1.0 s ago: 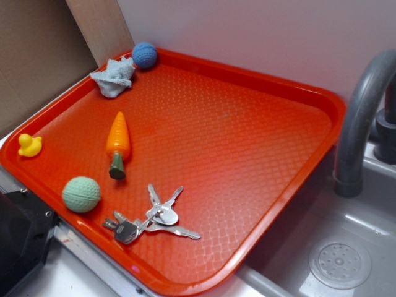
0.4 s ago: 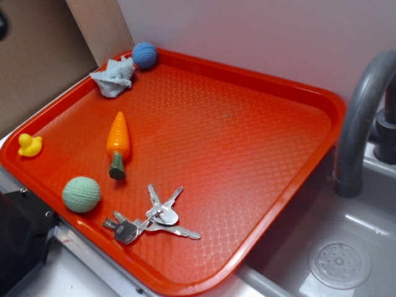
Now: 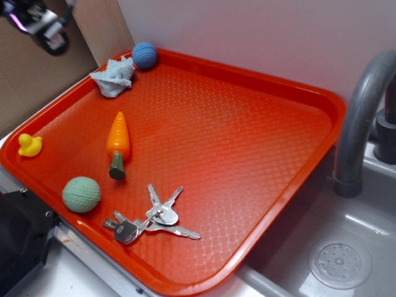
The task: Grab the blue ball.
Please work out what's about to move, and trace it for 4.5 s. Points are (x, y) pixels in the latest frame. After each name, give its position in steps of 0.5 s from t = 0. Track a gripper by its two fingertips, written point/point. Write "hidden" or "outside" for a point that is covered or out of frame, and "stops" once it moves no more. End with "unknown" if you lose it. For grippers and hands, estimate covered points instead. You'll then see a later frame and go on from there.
blue ball: (144, 55) (144, 55) (144, 55) (144, 55) (144, 55) (144, 55) (144, 55) (145, 58) (145, 58) (136, 63)
light blue cloth: (114, 77) (114, 77) (114, 77) (114, 77) (114, 77) (114, 77) (114, 77) (114, 77) (114, 77) (102, 85)
robot's right gripper: (28, 24)/(55, 38) (90, 38)/(106, 55) (90, 32)/(105, 48) (107, 43)/(121, 57) (114, 43)/(130, 57) (121, 40)/(137, 53) (127, 46)/(143, 55) (132, 54)/(142, 60) (133, 56)/(141, 60) (132, 60)/(138, 63)

